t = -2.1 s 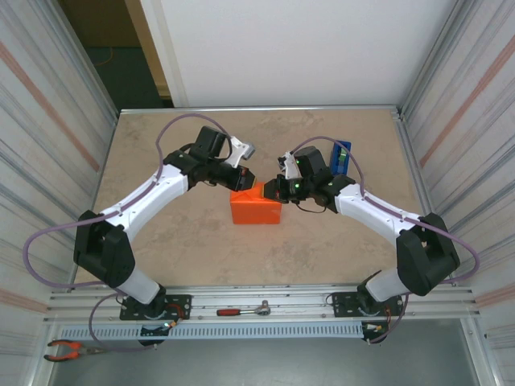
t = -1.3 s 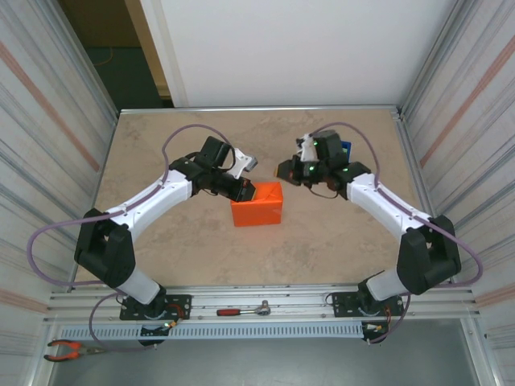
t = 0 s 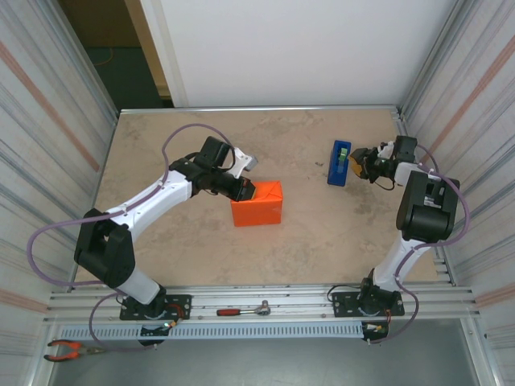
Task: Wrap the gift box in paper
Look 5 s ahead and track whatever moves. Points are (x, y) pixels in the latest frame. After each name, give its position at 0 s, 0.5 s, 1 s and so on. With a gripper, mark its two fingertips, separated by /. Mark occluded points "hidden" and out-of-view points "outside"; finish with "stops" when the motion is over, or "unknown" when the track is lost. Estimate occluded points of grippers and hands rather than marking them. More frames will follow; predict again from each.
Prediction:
piece of clear tape: (339, 170) (339, 170) (339, 170) (339, 170) (339, 170) (339, 170) (338, 173) (337, 181) (336, 183) (336, 186) (334, 187)
robot's right gripper: (348, 156)/(351, 164) (343, 159)/(345, 166) (342, 162)/(344, 167) (341, 163)/(342, 166) (342, 164)/(342, 164) (342, 163)/(342, 163) (341, 168)/(341, 168) (339, 179)/(339, 179) (339, 181)/(339, 181) (338, 186)/(338, 186) (337, 188)/(337, 188)

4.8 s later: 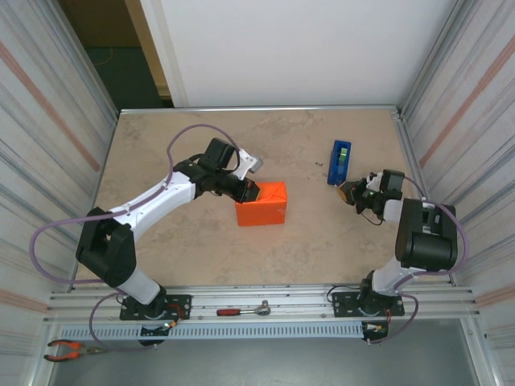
piece of clear tape: (336, 187) (332, 187) (327, 193) (314, 185) (300, 178) (284, 180) (272, 184) (266, 184) (266, 186) stops
robot's right gripper: (337, 188)/(337, 188) (331, 185)/(331, 185) (328, 191)/(328, 191) (329, 187)/(329, 187) (310, 169)/(310, 169) (282, 178)/(282, 178) (272, 186)/(272, 186) (267, 189)/(267, 189) (266, 188)/(266, 188) (265, 193)/(265, 193) (266, 194)/(266, 194)

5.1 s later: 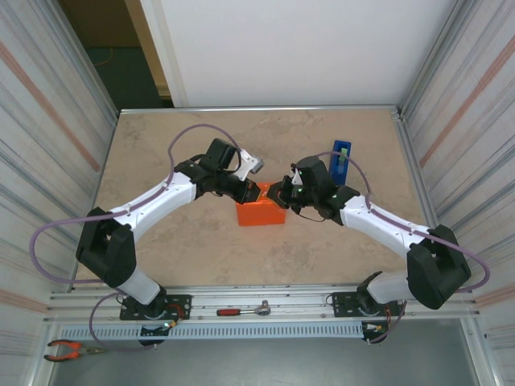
robot's left gripper: (260, 196)/(260, 196) (260, 196)/(260, 196) (260, 195)/(261, 195) (252, 191)/(252, 191) (261, 177)/(261, 177) (270, 181)/(270, 181) (269, 184)/(269, 184) (267, 182)/(267, 182) (271, 177)/(271, 177) stops

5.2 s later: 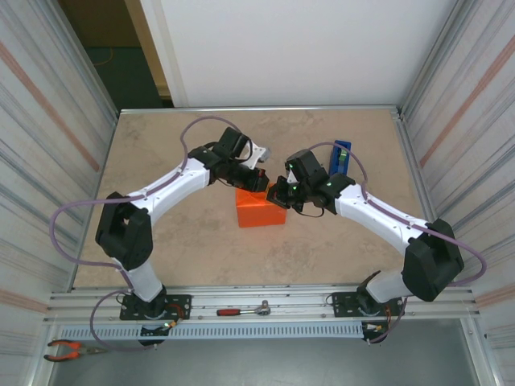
robot's left gripper: (268, 187)/(268, 187) (267, 186)/(267, 186) (261, 187)/(261, 187) (258, 194)/(259, 194) stops
robot's right gripper: (269, 198)/(269, 198) (269, 199)/(269, 199) (270, 199)/(270, 199) (269, 199)/(269, 199) (269, 198)/(269, 198) (269, 198)/(271, 199) (269, 198)/(271, 199) (268, 197)/(272, 199) (269, 197)/(274, 199) (281, 187)/(283, 188) (266, 185)/(266, 185)

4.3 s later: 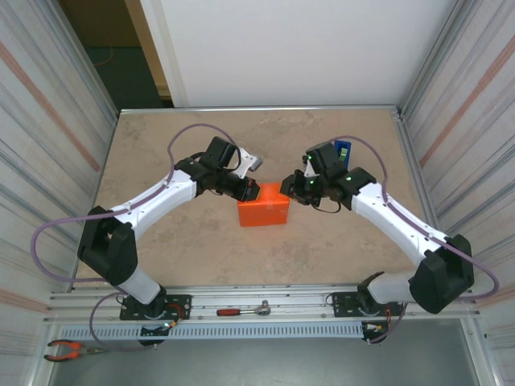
robot's right gripper: (281, 191)/(286, 194) (270, 185)/(270, 185) (264, 188)/(264, 188) (264, 195)/(264, 195) (265, 202)/(265, 202) (265, 205)/(265, 205) (268, 213)/(268, 213) (272, 209)/(272, 209) (277, 214)/(277, 214) (270, 211)/(270, 211) (265, 205)/(265, 205)

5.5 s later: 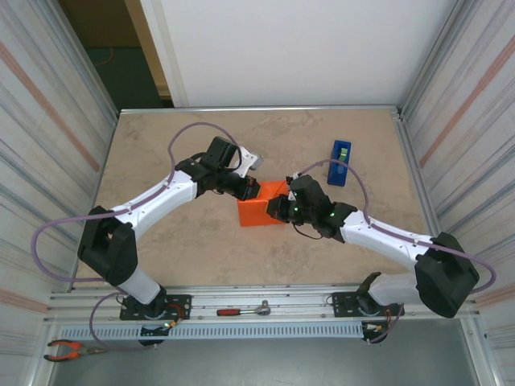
orange wrapped gift box: (263, 203) (263, 203) (263, 203) (262, 203) (262, 203) (262, 203) (262, 203) (262, 201) (261, 193) (260, 186) (260, 181)
piece of clear tape: (267, 195) (267, 195) (267, 194) (266, 193) (266, 193) (266, 194) (266, 194) (266, 191) (264, 179) (263, 167) (262, 159)
robot's left gripper: (260, 192)/(260, 193) (260, 193)/(260, 193) (260, 193)/(260, 193) (256, 185)/(267, 190) (226, 176)/(247, 182) (203, 192)/(226, 193) (205, 209)/(226, 207) (220, 228)/(241, 231) (222, 223)/(243, 226) (223, 199)/(245, 202) (221, 170)/(244, 174)
robot's right gripper: (267, 207)/(267, 207) (270, 209)/(270, 209) (274, 206)/(274, 206) (282, 180)/(282, 180) (264, 170)/(264, 170) (263, 175)/(263, 175) (286, 171)/(301, 178) (295, 227)/(313, 231) (282, 219)/(302, 223) (286, 190)/(304, 197) (289, 169)/(308, 177)

